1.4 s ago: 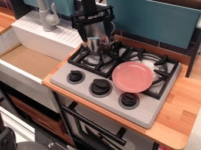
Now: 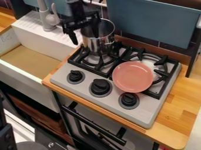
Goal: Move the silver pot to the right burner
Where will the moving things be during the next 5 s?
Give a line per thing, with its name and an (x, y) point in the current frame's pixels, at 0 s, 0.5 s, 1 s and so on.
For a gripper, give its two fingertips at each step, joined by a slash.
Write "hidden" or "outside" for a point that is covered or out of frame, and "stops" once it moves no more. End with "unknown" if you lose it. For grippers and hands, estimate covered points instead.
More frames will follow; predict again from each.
silver pot: (98, 36) (101, 37) (105, 40) (114, 36) (122, 32) (128, 40) (135, 47) (140, 54) (139, 61) (137, 64) (136, 64)
black robot gripper: (76, 44)/(97, 38) (85, 49)/(94, 45) (89, 49)/(94, 46) (97, 45)/(101, 43) (105, 41)/(109, 39) (109, 48)/(114, 46) (114, 56)/(119, 54) (118, 63)/(123, 61) (116, 69)/(121, 67) (114, 72)/(120, 70) (114, 72)/(119, 70)

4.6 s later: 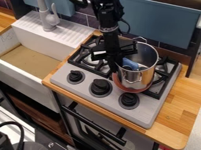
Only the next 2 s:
black robot gripper: (114, 72)/(119, 70) (113, 71)/(120, 69) (109, 63)/(122, 60) (104, 55)/(123, 51) (100, 47)/(125, 42)

